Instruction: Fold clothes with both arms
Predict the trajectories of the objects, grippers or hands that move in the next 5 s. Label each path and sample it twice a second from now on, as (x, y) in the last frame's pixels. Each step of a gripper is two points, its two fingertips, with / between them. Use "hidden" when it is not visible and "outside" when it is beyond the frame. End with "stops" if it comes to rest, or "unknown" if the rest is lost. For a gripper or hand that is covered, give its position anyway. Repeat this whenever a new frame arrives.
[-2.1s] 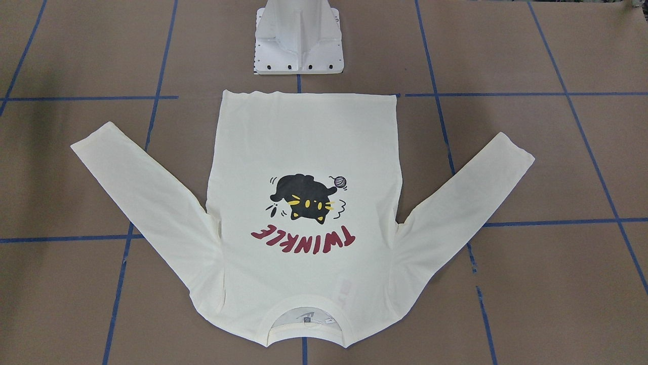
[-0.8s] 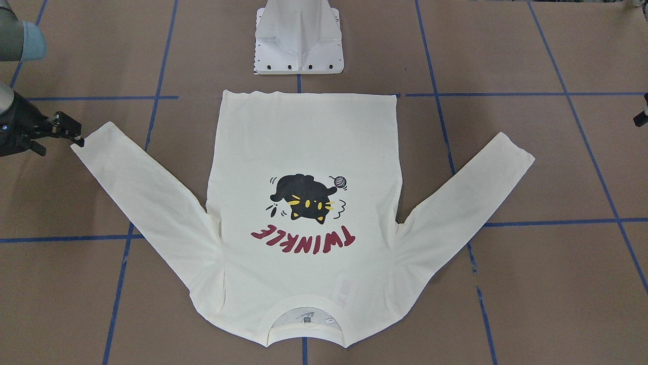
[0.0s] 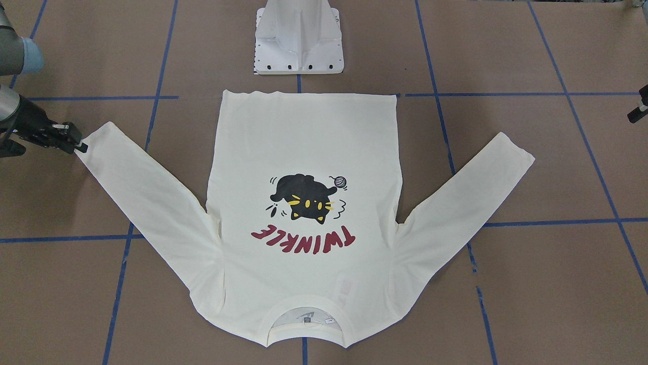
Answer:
cream long-sleeved shirt with cat print: (305, 216) (305, 216) (305, 216) (306, 216) (309, 217) (314, 217) (318, 217) (323, 217) stops
robot's left gripper: outside/(630, 121) outside/(629, 120) outside/(629, 120) outside/(629, 120) outside/(629, 120) outside/(629, 120) outside/(630, 121) outside/(619, 127) (561, 157)/(528, 153) (546, 159)/(517, 158) (539, 158)/(513, 157)
robot's right gripper: (88, 149)/(71, 151) (81, 145)/(68, 146) (80, 146)/(67, 147) (77, 147)/(77, 147) (120, 149)/(119, 149) (223, 157)/(223, 157) (376, 160)/(375, 160) (437, 162)/(415, 162) (388, 155)/(349, 155) (313, 166)/(279, 163) (306, 168)/(272, 165)

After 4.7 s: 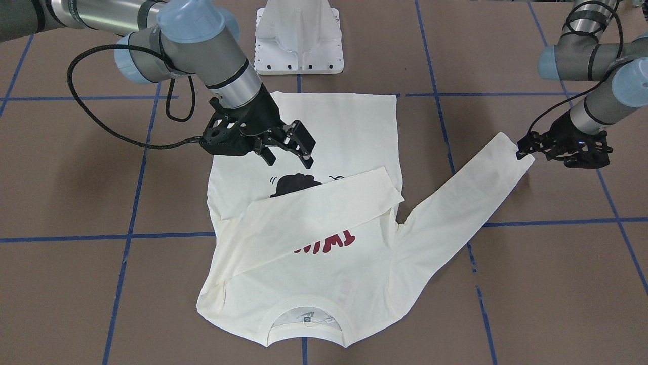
cream long-sleeved shirt with cat print: (324, 217) (324, 217) (324, 217) (321, 217) (317, 217) (312, 217) (307, 216) stops
robot's left gripper: (545, 159)/(517, 158) (537, 157)/(512, 157) (527, 158)/(515, 157) (502, 148)/(501, 148) (422, 143)/(421, 143) (275, 177)/(273, 177) (228, 170)/(216, 169) (321, 149)/(285, 142) (370, 157)/(333, 148) stops
robot's right gripper: (309, 167)/(275, 164) (305, 168)/(271, 165) (306, 168)/(272, 165) (307, 166)/(273, 163) (268, 168)/(234, 167) (173, 175)/(138, 176) (138, 173)/(103, 174) (195, 155)/(162, 154) (248, 116)/(222, 110) (248, 100)/(227, 93) (242, 97)/(223, 90)

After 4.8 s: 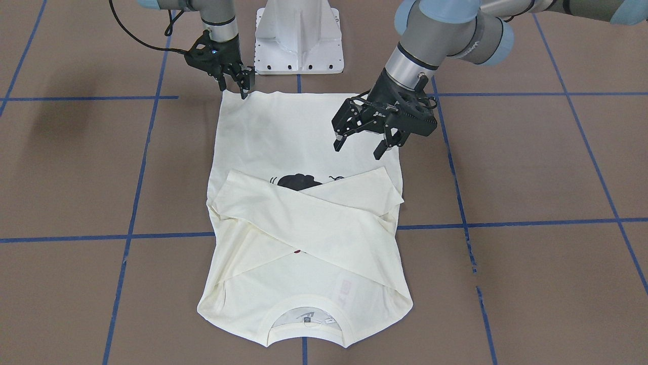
robot's left gripper: (373, 159)/(336, 151) (372, 158)/(336, 150) (371, 156)/(334, 148) (369, 138)/(338, 137) (401, 119)/(374, 123) (403, 104)/(380, 110) (403, 99)/(383, 105) (401, 99)/(387, 104) (399, 99)/(388, 102) (391, 98)/(391, 98) (375, 72)/(375, 72)
robot's right gripper: (244, 98)/(225, 91) (239, 95)/(224, 89) (228, 92)/(228, 92) (227, 84)/(227, 84) (224, 82)/(224, 82) (224, 82)/(224, 82) (224, 82)/(224, 82) (224, 82)/(224, 82) (224, 82)/(224, 82) (224, 82)/(224, 82) (221, 72)/(221, 72)

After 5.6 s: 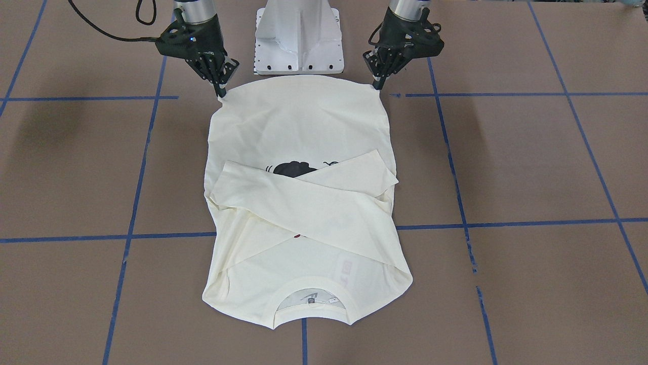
cream long-sleeved shirt with cat print: (304, 201) (305, 220) (306, 239) (307, 247) (307, 247) (307, 247) (307, 247) (307, 247) (307, 247) (297, 234) (283, 213)
robot's left gripper: (376, 89)/(375, 90) (402, 153)/(402, 153) (415, 214)/(415, 214) (429, 255)/(429, 255) (424, 262)/(421, 263) (427, 259)/(408, 263) (429, 256)/(407, 260) (425, 254)/(403, 257) (423, 251)/(400, 255) stops
robot's right gripper: (222, 96)/(222, 96) (208, 167)/(208, 167) (196, 233)/(196, 233) (192, 283)/(192, 283) (202, 287)/(199, 286) (223, 232)/(203, 227) (226, 193)/(206, 185) (212, 193)/(196, 183) (210, 193)/(196, 184) (207, 187)/(206, 187) (206, 124)/(206, 123)

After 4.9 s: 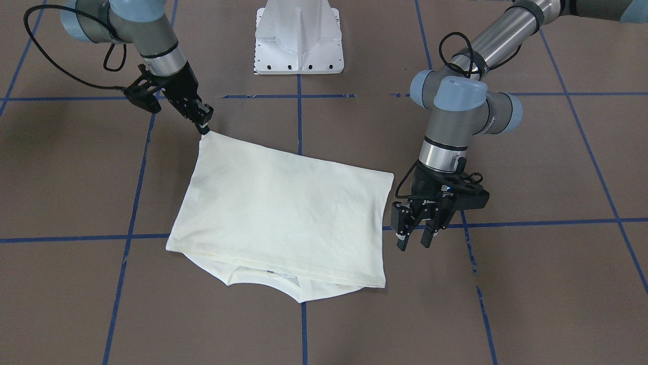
cream long-sleeved shirt with cat print: (287, 218) (259, 175) (234, 136) (234, 136) (234, 136) (236, 138) (238, 140) (248, 153) (271, 180) (294, 207) (302, 216)
robot's left gripper: (424, 248)/(401, 251) (409, 219)/(387, 219) (374, 159)/(354, 160) (348, 126)/(328, 131) (345, 125)/(327, 130) (343, 129)/(328, 133) (336, 133)/(331, 134) (353, 162)/(352, 162) (369, 254)/(369, 254) (378, 272)/(364, 276) (387, 237)/(372, 240)
robot's right gripper: (206, 135)/(206, 135) (203, 51)/(201, 51) (211, 47)/(193, 44) (221, 88)/(195, 83) (218, 101)/(193, 94) (218, 102)/(193, 95) (218, 102)/(193, 95) (232, 100)/(207, 96) (265, 90)/(239, 89) (278, 98)/(252, 95) (278, 130)/(255, 123)

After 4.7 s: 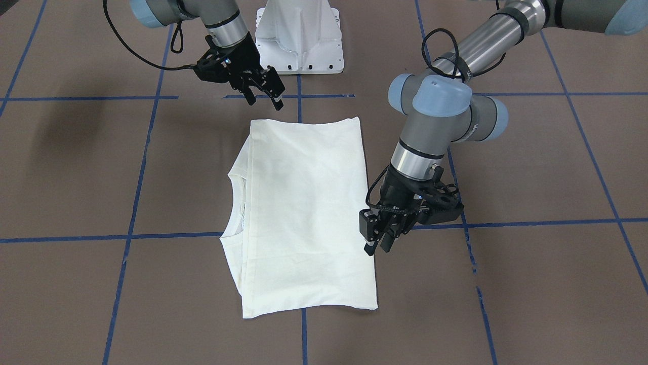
robot's left gripper: (382, 254)/(368, 257) (388, 235)/(372, 238) (386, 234)/(370, 236) (385, 233)/(369, 235) (383, 231)/(367, 234) (382, 231)/(366, 233) (382, 231)/(366, 233) (372, 184)/(359, 186) (358, 125)/(345, 128) (355, 120)/(342, 123) (353, 124)/(341, 127)
robot's right gripper: (279, 109)/(254, 105) (277, 137)/(254, 128) (273, 140)/(251, 131) (273, 139)/(252, 130) (272, 138)/(250, 129) (266, 137)/(255, 132) (262, 133)/(261, 133) (257, 126)/(256, 125) stops

